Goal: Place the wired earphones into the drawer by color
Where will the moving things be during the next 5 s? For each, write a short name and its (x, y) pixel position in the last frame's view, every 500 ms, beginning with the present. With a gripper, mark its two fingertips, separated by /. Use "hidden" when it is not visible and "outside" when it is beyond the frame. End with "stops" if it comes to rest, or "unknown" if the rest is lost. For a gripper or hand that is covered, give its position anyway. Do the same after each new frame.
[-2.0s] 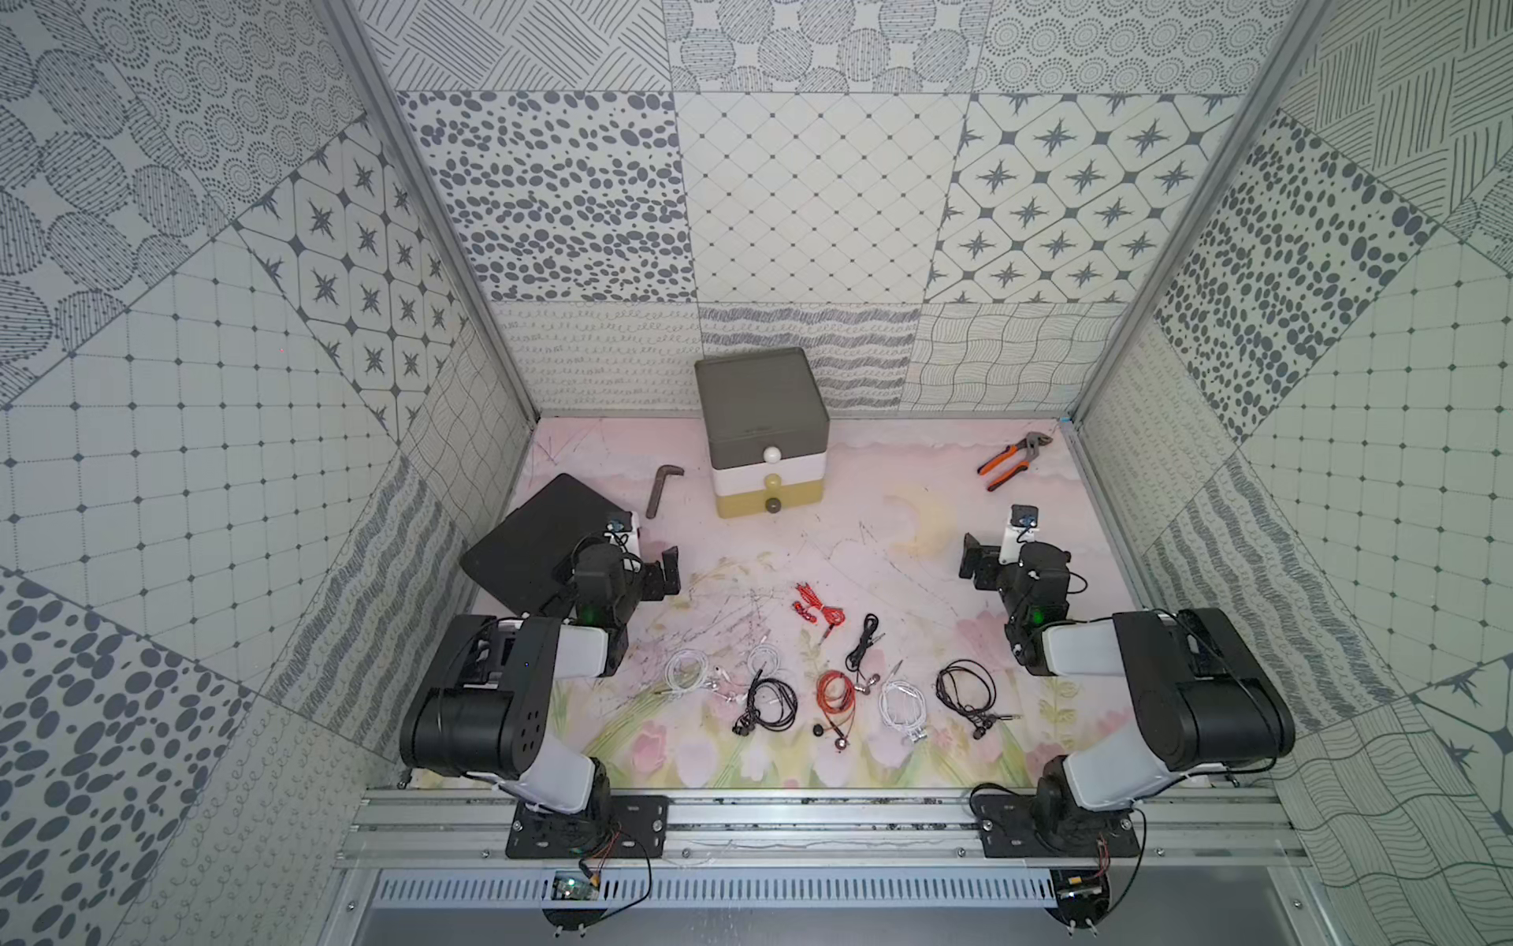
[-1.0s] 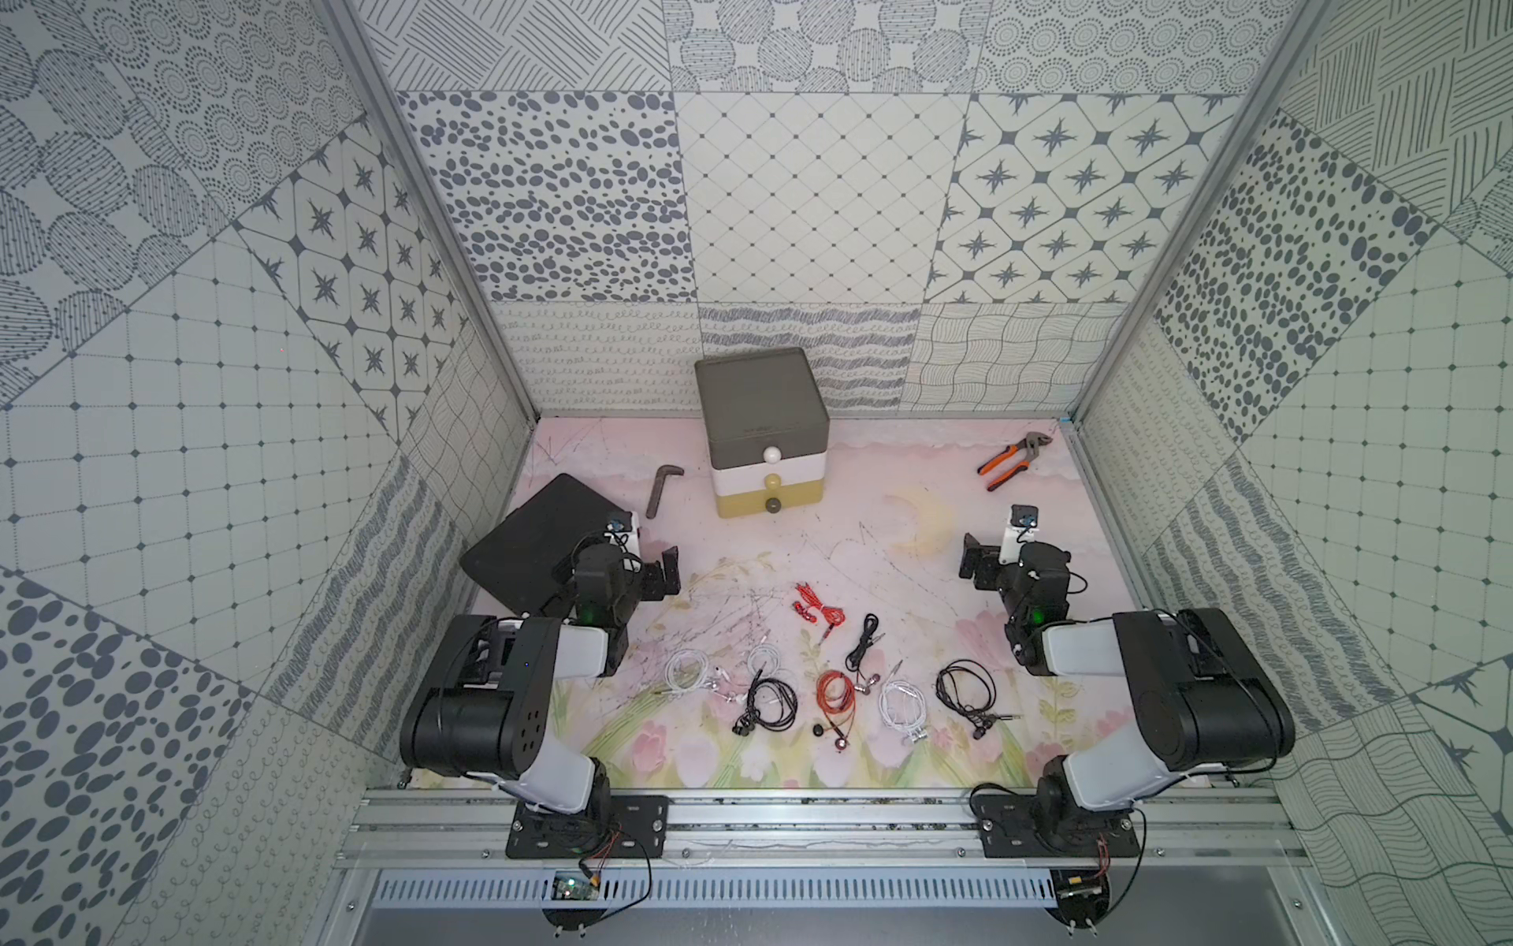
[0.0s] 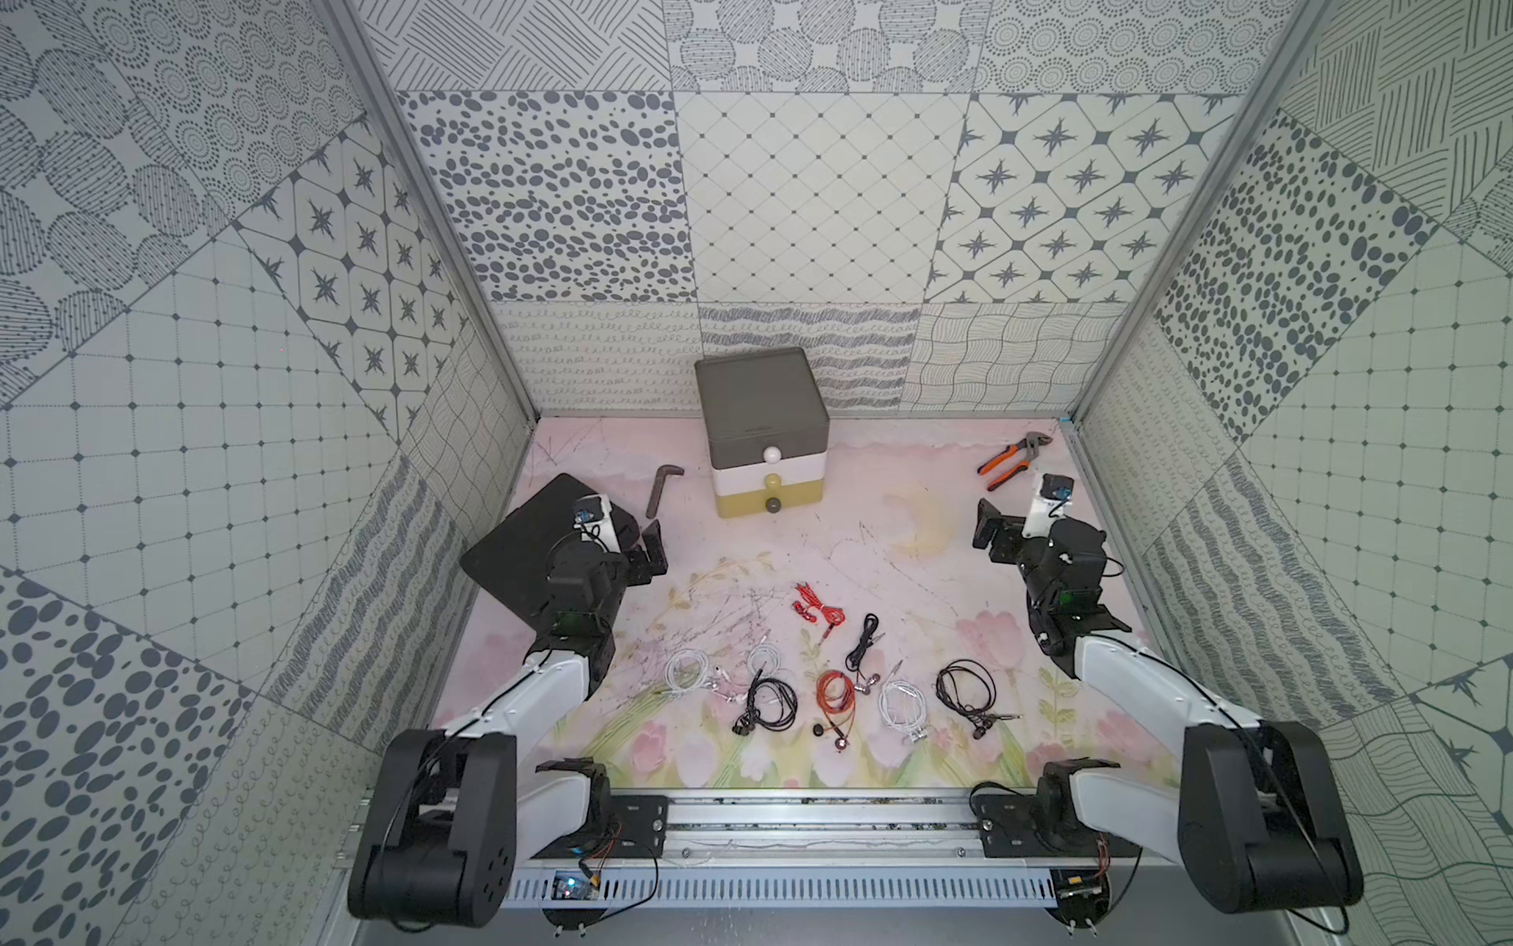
grey drawer with white knob: (764, 419) (764, 419) (764, 419) (764, 419) (764, 419) (764, 419) (764, 419) (764, 419) (765, 425) (770, 441) (774, 459)
robot's left gripper: (601, 526)/(656, 522) (592, 535)/(643, 518) (635, 573)/(678, 557) (646, 582)/(687, 570) stops
robot's right gripper: (980, 503)/(1037, 509) (918, 486)/(964, 487) (797, 493)/(846, 487) (763, 468)/(808, 466) (765, 462)/(797, 462) (764, 454)/(789, 454) (761, 453)/(781, 454) (763, 452)/(779, 453) (763, 457)/(780, 457) (773, 478)/(789, 478) (777, 496)/(793, 495)

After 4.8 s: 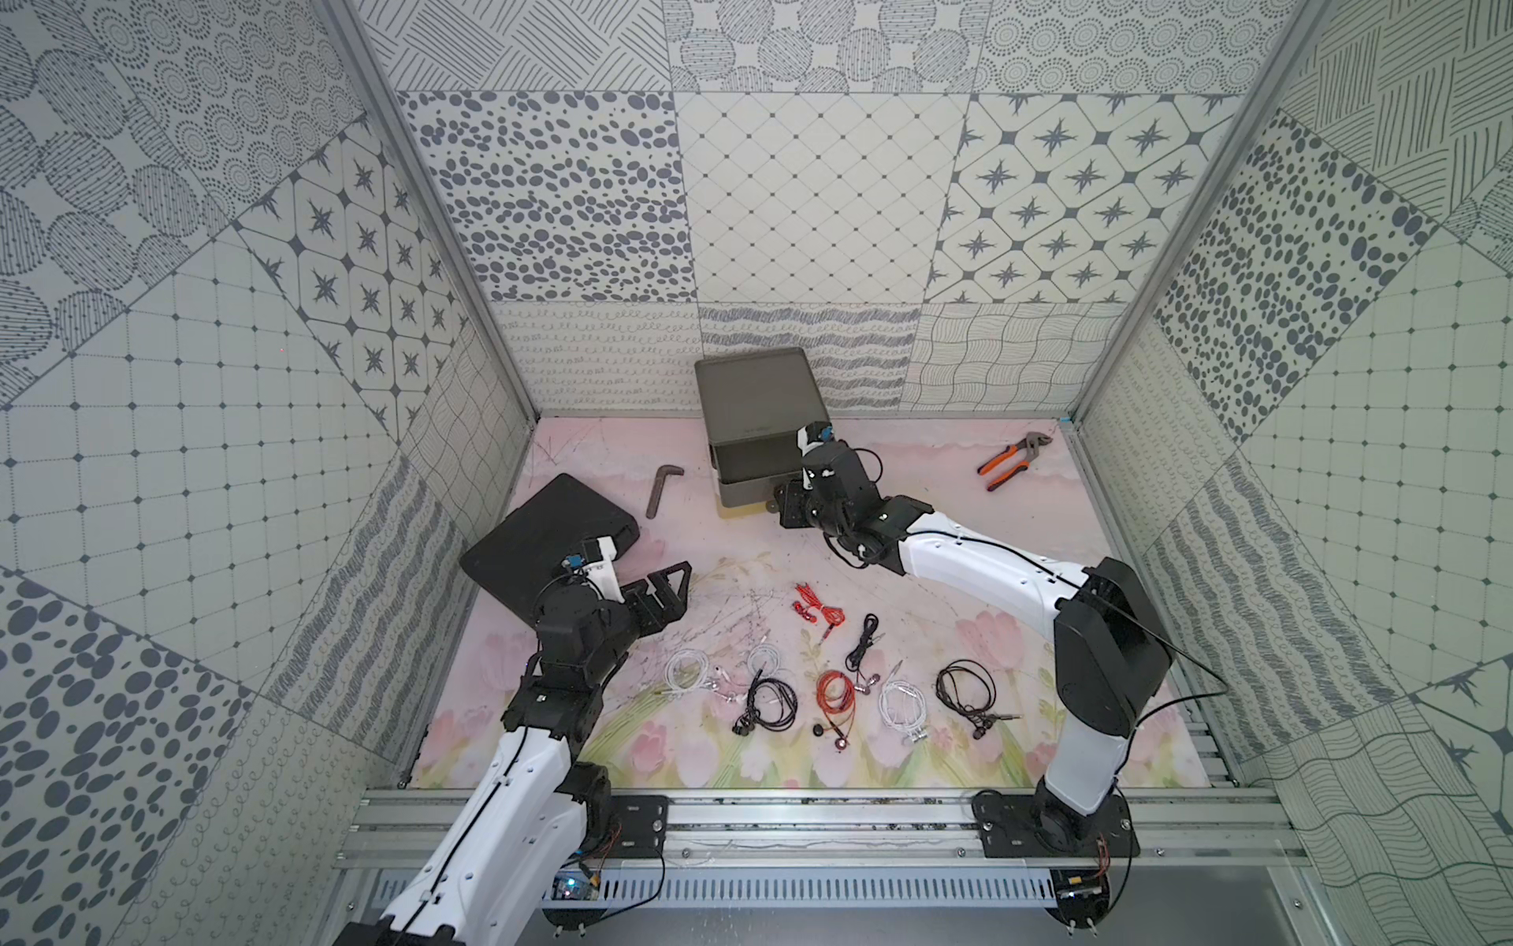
bundled red earphones: (818, 608) (818, 608) (818, 608) (818, 608) (818, 608) (818, 608) (818, 608) (818, 607) (823, 598) (839, 580) (858, 560)
robot's left gripper: (645, 577)/(687, 566) (645, 576)/(686, 566) (646, 576)/(687, 566) (660, 576)/(700, 569) (678, 576)/(717, 576) stops
robot's right gripper: (775, 490)/(792, 490) (782, 506)/(799, 506) (777, 511)/(809, 511) (804, 537)/(846, 530) (820, 607)/(855, 593) (820, 613)/(849, 605) (821, 614)/(842, 610) (828, 613)/(836, 612) (832, 611)/(835, 611) (855, 592)/(858, 591) (873, 572)/(876, 571)

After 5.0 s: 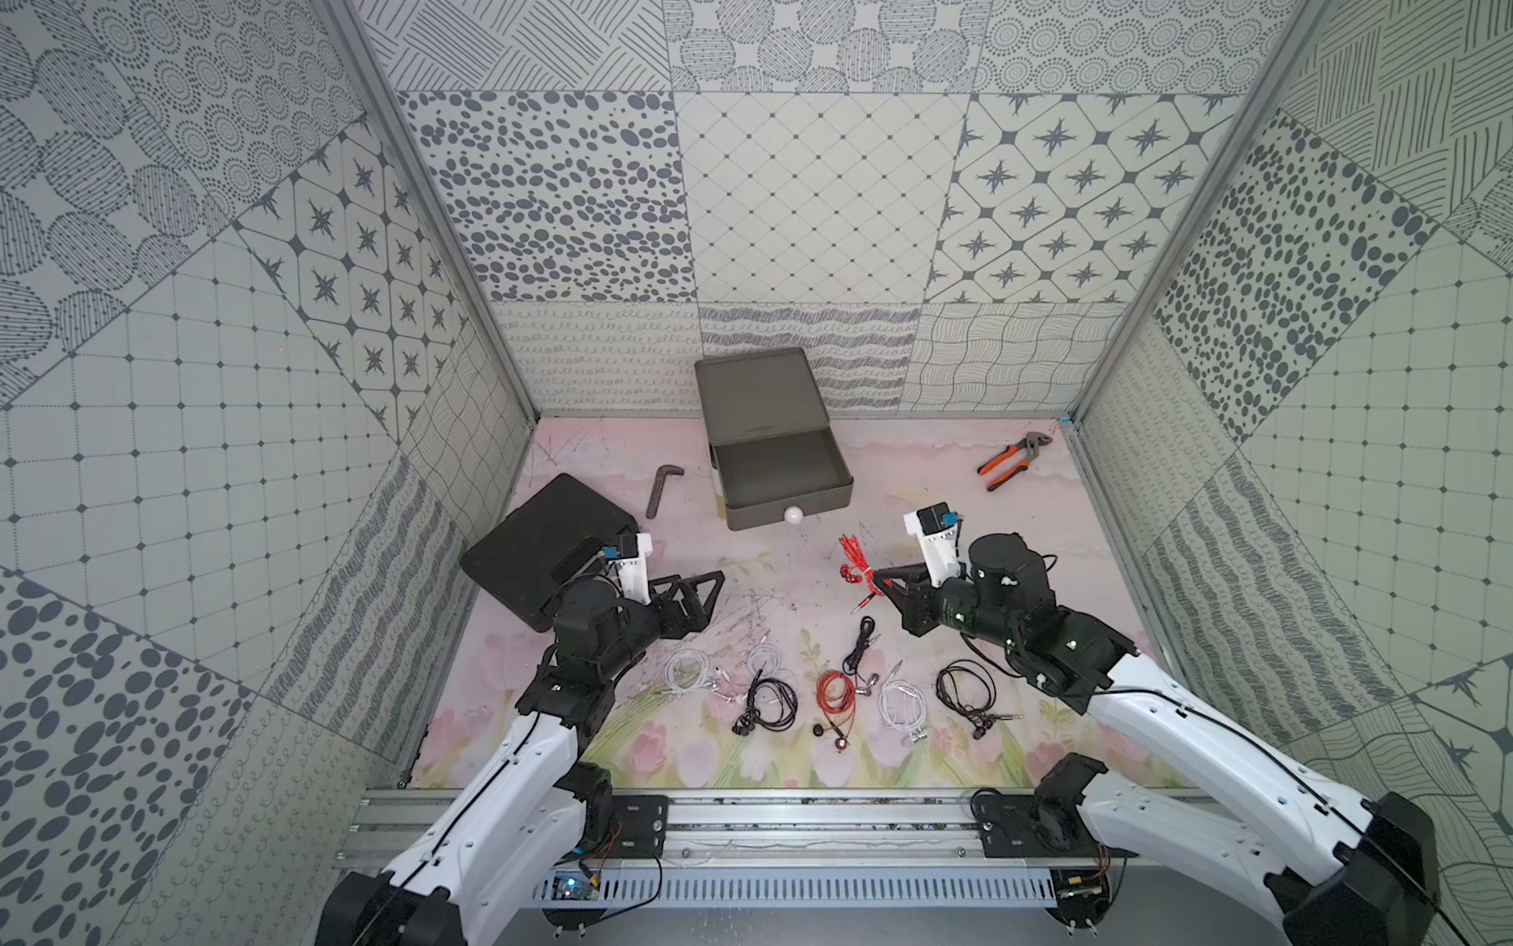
bundled red earphones: (860, 565) (823, 492) (783, 456) (769, 467) (763, 477) stops
robot's left gripper: (680, 574)/(719, 576) (680, 574)/(720, 577) (680, 574)/(719, 576) (679, 574)/(719, 576) (679, 574)/(719, 576) (694, 576)/(732, 582) (710, 575)/(746, 588) stops
robot's right gripper: (874, 577)/(877, 576) (837, 501)/(840, 499) (792, 462)/(796, 460) (773, 468)/(776, 466) (760, 478)/(783, 464) (800, 479)/(835, 463) (849, 576)/(883, 566) (833, 672)/(863, 662) (835, 692)/(859, 685) stops

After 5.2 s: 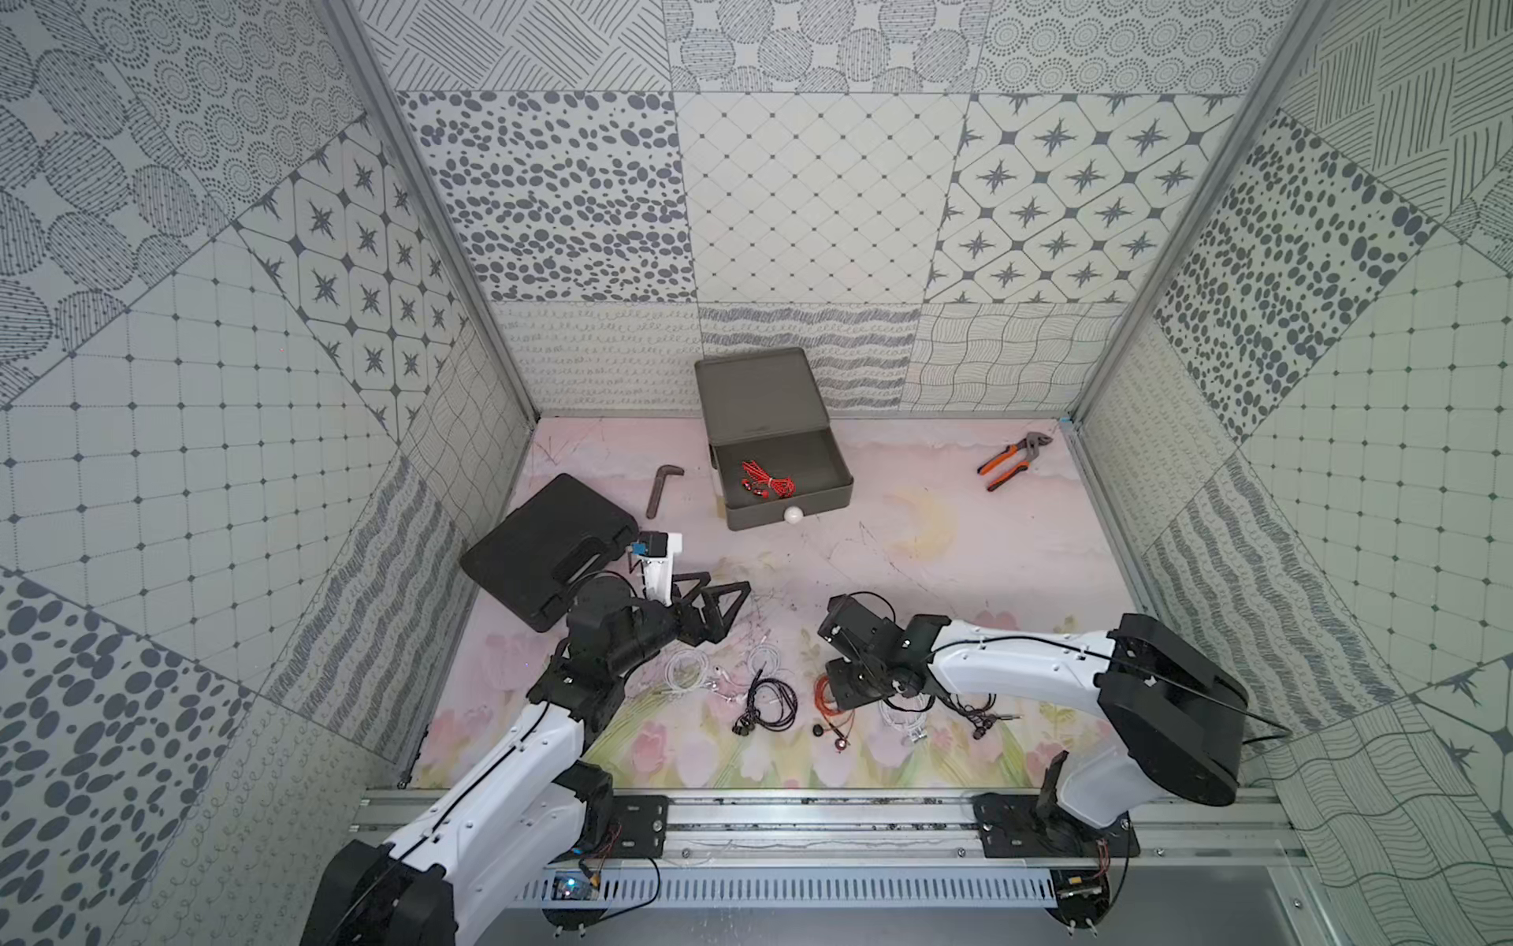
coiled red earphones: (832, 705) (827, 707) (827, 706) (827, 693) (830, 645) (835, 575) (830, 494) (811, 449) (792, 449) (792, 462) (797, 471)
robot's right gripper: (833, 690)/(850, 685) (828, 691)/(843, 686) (833, 687)/(836, 685) (836, 682)/(840, 680) (840, 635)/(843, 634) (846, 567)/(850, 566) (842, 473)/(846, 472) (821, 425)/(824, 424) (799, 438)/(802, 437) (798, 449)/(813, 446) (824, 462)/(856, 455)

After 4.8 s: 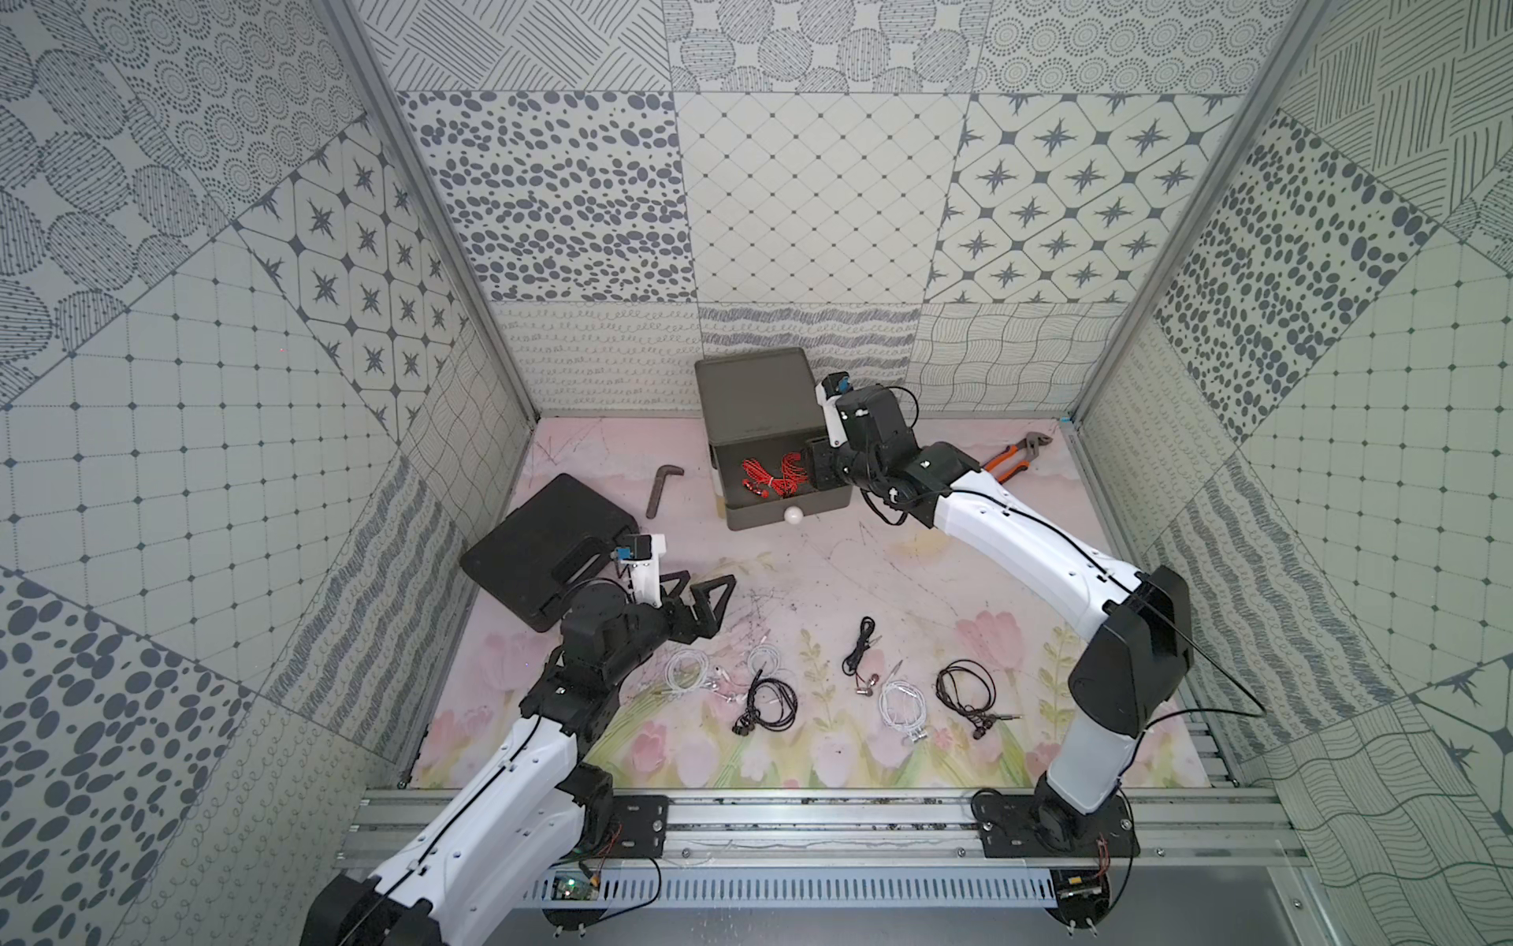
grey drawer with white knob: (780, 475) (780, 475) (780, 475) (780, 475) (775, 468) (771, 458) (769, 446) (766, 432) (764, 423) stops
bundled red earphones: (764, 480) (764, 480) (764, 480) (764, 480) (759, 473) (757, 463) (754, 453) (752, 439) hidden hidden hidden
coiled red earphones: (797, 471) (797, 471) (797, 471) (797, 471) (792, 464) (788, 453) (785, 444) (781, 430) hidden hidden hidden
robot's left gripper: (689, 570)/(731, 581) (685, 559)/(729, 563) (693, 537)/(739, 535) (707, 524)/(756, 522) (704, 511)/(755, 508) (707, 495)/(758, 491) (710, 482)/(761, 479) (709, 465)/(760, 461) (708, 455)/(758, 451) stops
robot's right gripper: (802, 453)/(830, 447) (854, 496)/(890, 487) (867, 550)/(911, 533) (865, 557)/(910, 537) stops

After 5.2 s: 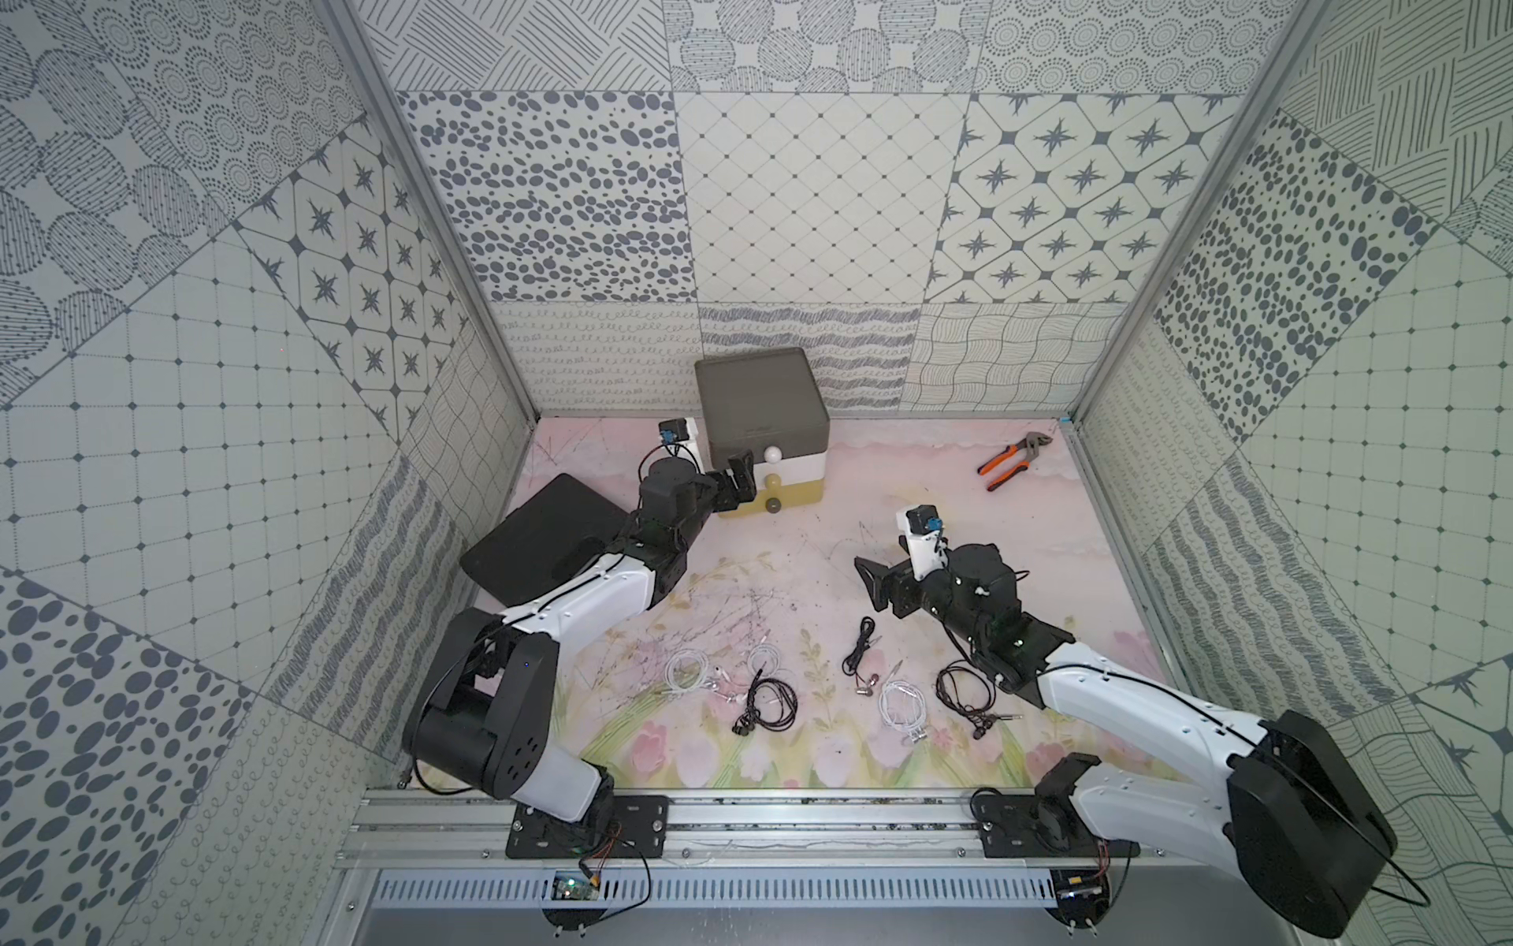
robot's left gripper: (700, 458)/(750, 454) (701, 513)/(747, 510) (706, 561)/(749, 559) (702, 561)/(746, 563) (688, 562)/(734, 563) (684, 560)/(731, 561) stops
robot's right gripper: (855, 562)/(897, 541) (825, 542)/(862, 533) (811, 528)/(844, 531) (798, 518)/(829, 523) (768, 495)/(793, 500) (764, 483)/(785, 487) (764, 475)/(782, 479) (762, 477)/(778, 481) (762, 478)/(776, 481) (763, 489)/(777, 492) (771, 510)/(785, 513)

